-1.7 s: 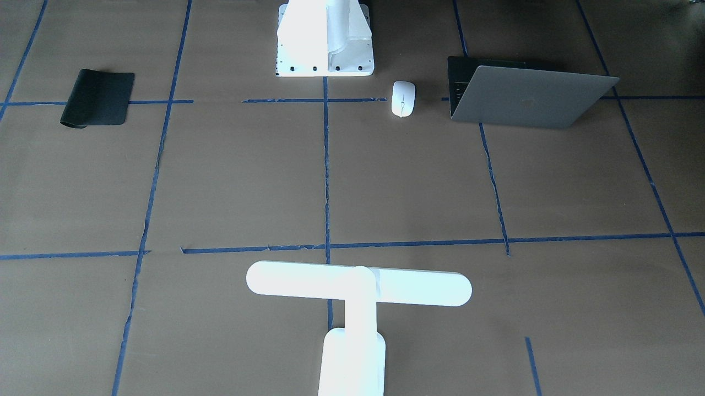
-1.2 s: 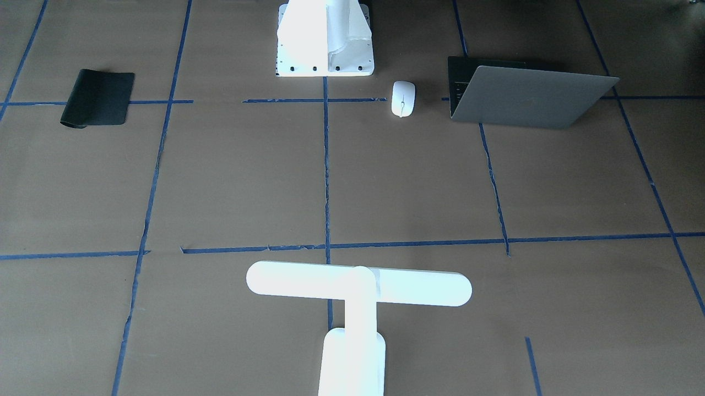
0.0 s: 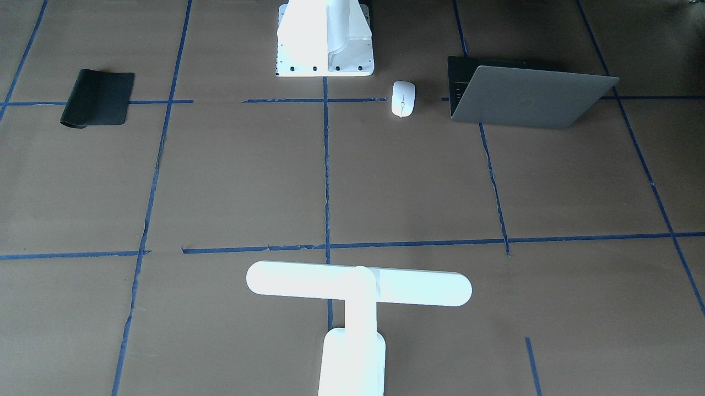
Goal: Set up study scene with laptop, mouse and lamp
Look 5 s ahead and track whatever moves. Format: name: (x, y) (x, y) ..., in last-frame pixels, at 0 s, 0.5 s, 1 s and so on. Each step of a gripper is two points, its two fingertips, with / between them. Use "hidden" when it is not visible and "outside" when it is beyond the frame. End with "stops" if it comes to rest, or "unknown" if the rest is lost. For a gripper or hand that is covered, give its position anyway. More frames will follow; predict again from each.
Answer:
robot's left gripper: outside outside outside (698, 58)/(675, 78) (638, 51)/(621, 79) (600, 61)/(589, 92) (579, 67)/(572, 99) (564, 67)/(558, 99) (555, 68)/(550, 100) stops

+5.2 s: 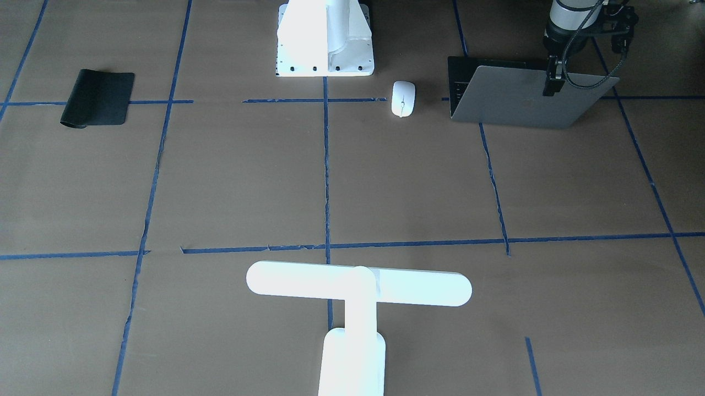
grey open laptop: (525, 93) (529, 104) (532, 115) (535, 125) (522, 159) (507, 193) (464, 195) (418, 195) (383, 195) (371, 198) (362, 202)
robot's left gripper: (551, 74)/(548, 98) (555, 77)/(555, 79) (558, 68)/(558, 70) (560, 108)/(561, 110) (562, 152)/(562, 154) (535, 180)/(536, 182) (489, 192)/(489, 194) (436, 183)/(437, 185) (399, 182)/(399, 185) (385, 200)/(385, 202) (376, 199)/(376, 201)

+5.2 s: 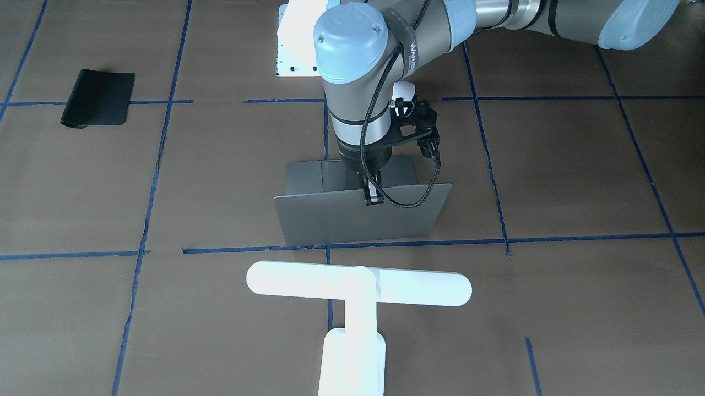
robot's left gripper: (372, 198)/(372, 200) (363, 198)/(363, 200) (358, 202)/(359, 206) (357, 189)/(361, 216) (381, 157)/(381, 197) (437, 114)/(422, 147) (480, 90)/(455, 115) (515, 68)/(481, 85) (530, 63)/(493, 77) stops
robot's right gripper: outside outside outside outside outside outside outside (14, 129)/outside (54, 110)/(18, 110) (82, 101)/(48, 99) (99, 100)/(64, 97)

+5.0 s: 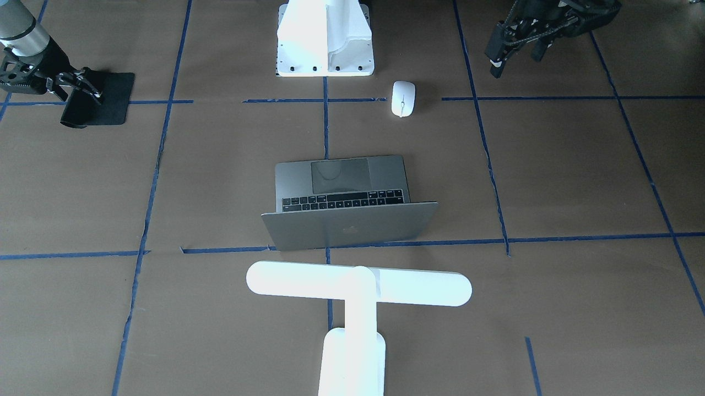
black mouse pad: (98, 98) (98, 98) (97, 98) (97, 98) (99, 99) (105, 102) (112, 105) (128, 114) (170, 138) (206, 159) (227, 168)
robot's left gripper: (533, 62)/(495, 77) (532, 62)/(495, 77) (531, 63)/(494, 77) (531, 63)/(494, 77) (531, 63)/(494, 77) (531, 63)/(494, 78) (531, 65)/(494, 79) (532, 66)/(495, 81) (542, 71)/(504, 87) (552, 77)/(514, 93) (558, 76)/(519, 93)
robot's right gripper: (98, 100)/(64, 97) (90, 102)/(56, 98) (76, 102)/(44, 99) (80, 101)/(48, 99) (86, 99)/(56, 99) (77, 101)/(70, 101) (79, 99)/(78, 100) (105, 112)/(105, 113) (151, 136)/(151, 137) (191, 156)/(191, 156) (217, 168)/(216, 168)

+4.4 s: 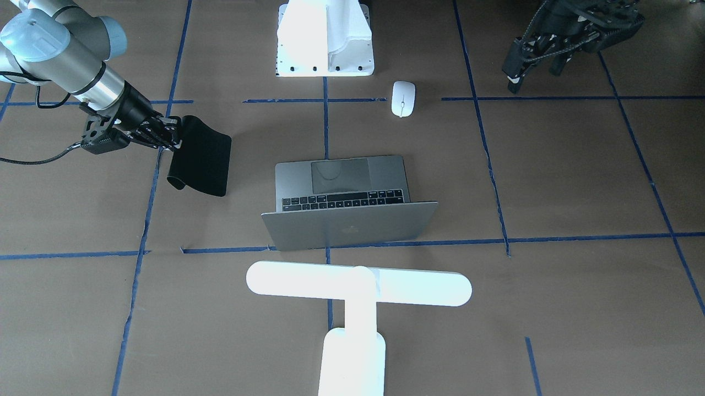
black mouse pad: (201, 156) (221, 165) (242, 175) (239, 179) (236, 184) stops
robot's left gripper: (551, 76)/(513, 92) (556, 77)/(517, 93) (560, 76)/(521, 92) (558, 75)/(520, 91) (558, 77)/(519, 93) (555, 81)/(517, 97) (504, 80)/(465, 92) (447, 82)/(410, 84) (428, 83)/(393, 82) (421, 93)/(388, 91) (421, 96)/(388, 95)
robot's right gripper: (183, 152)/(182, 152) (212, 164)/(211, 164) (223, 173)/(223, 173) (220, 179)/(219, 179) (226, 179)/(201, 182) (211, 180)/(173, 182) (168, 164)/(122, 165) (89, 151)/(31, 153) (41, 145)/outside (39, 150)/outside (40, 150)/outside

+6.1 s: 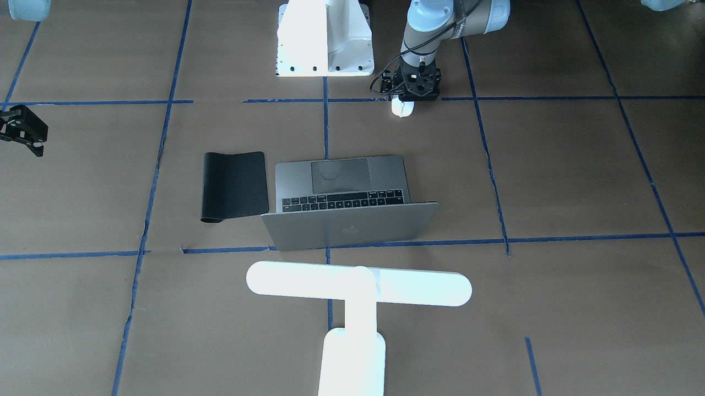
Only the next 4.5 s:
white computer mouse: (403, 98) (403, 98) (399, 103) (381, 113) (335, 128) (290, 142) (253, 158) (241, 174) (238, 179) (236, 181)
robot's left gripper: (419, 98)/(389, 99) (414, 99)/(392, 99) (411, 99)/(389, 99) (396, 118)/(373, 119) (357, 138)/(332, 139) (293, 140)/(266, 142) (264, 153)/(236, 156) (253, 170)/(225, 173) (251, 175)/(224, 178) (248, 179)/(222, 182)
robot's right gripper: (38, 151)/outside (37, 151)/outside (35, 149)/outside (12, 140)/outside outside outside stops

